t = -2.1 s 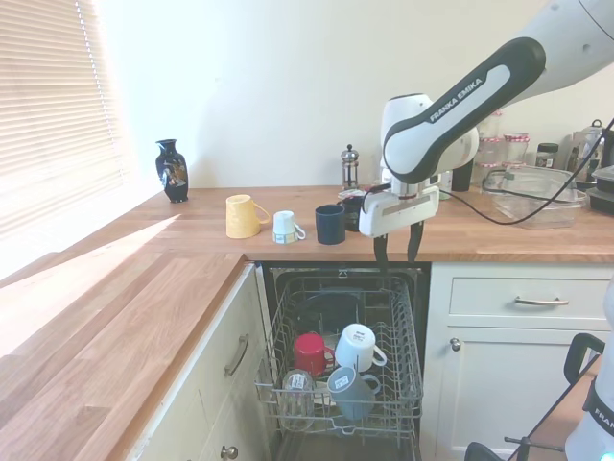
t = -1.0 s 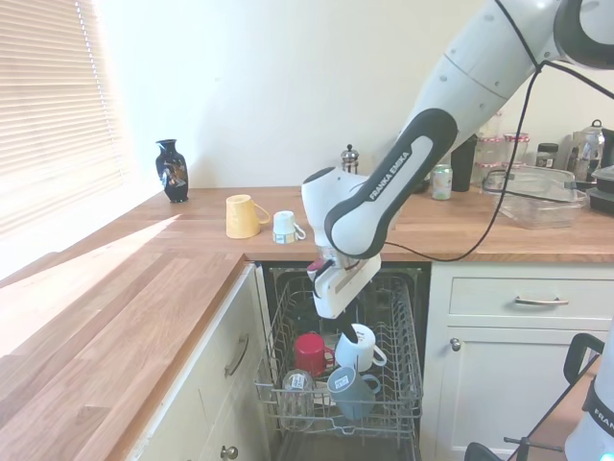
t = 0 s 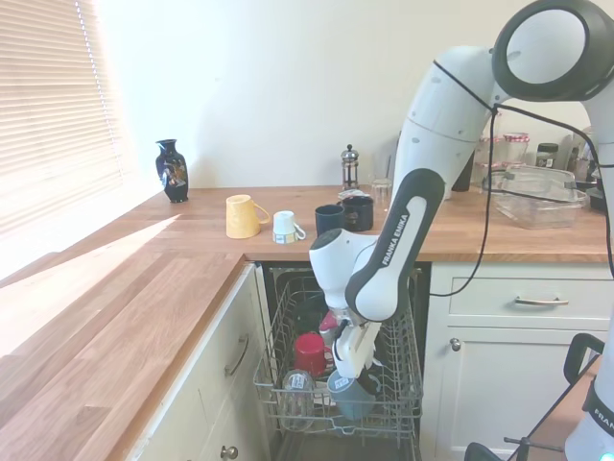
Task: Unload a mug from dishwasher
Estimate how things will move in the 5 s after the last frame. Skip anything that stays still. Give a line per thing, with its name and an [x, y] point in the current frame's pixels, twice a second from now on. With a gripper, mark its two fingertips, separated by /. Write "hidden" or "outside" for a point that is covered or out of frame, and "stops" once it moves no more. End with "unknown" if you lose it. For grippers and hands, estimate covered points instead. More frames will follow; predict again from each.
blue-gray mug: [352, 393] [352, 393] [352, 393] [352, 393] [352, 393] [348, 393] [345, 390] [344, 386] [342, 372] [342, 352] [346, 325]
gripper: [384, 364]/[374, 393] [379, 363]/[372, 392] [374, 374]/[368, 403] [377, 376]/[372, 405] [373, 378]/[369, 406] [375, 383]/[371, 403] [372, 388]/[371, 395] [370, 388]/[369, 392] [366, 372]/[365, 375] [355, 342]/[354, 345] [349, 308]/[348, 311]

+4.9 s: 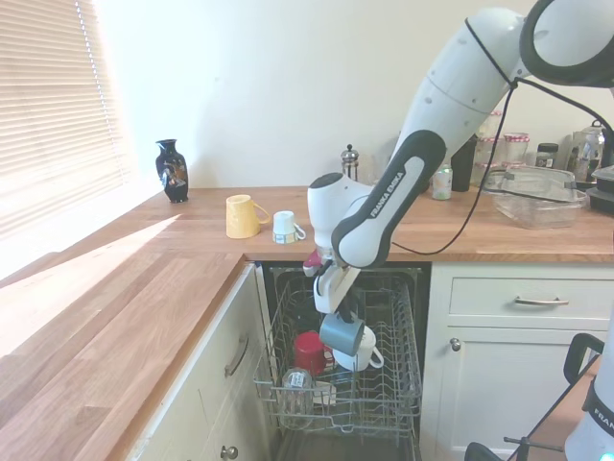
blue-gray mug: [342, 332] [362, 296] [382, 259] [403, 269] [401, 249] [393, 241] [387, 240] [383, 236] [381, 232] [383, 230] [387, 230]
gripper: [350, 321]/[348, 324] [348, 269]/[345, 272] [383, 240]/[380, 242] [405, 251]/[402, 253] [404, 233]/[401, 234] [394, 225]/[391, 226] [384, 225]/[381, 226] [380, 221]/[377, 222] [377, 220]/[373, 221] [383, 220]/[380, 221] [386, 223]/[383, 224]

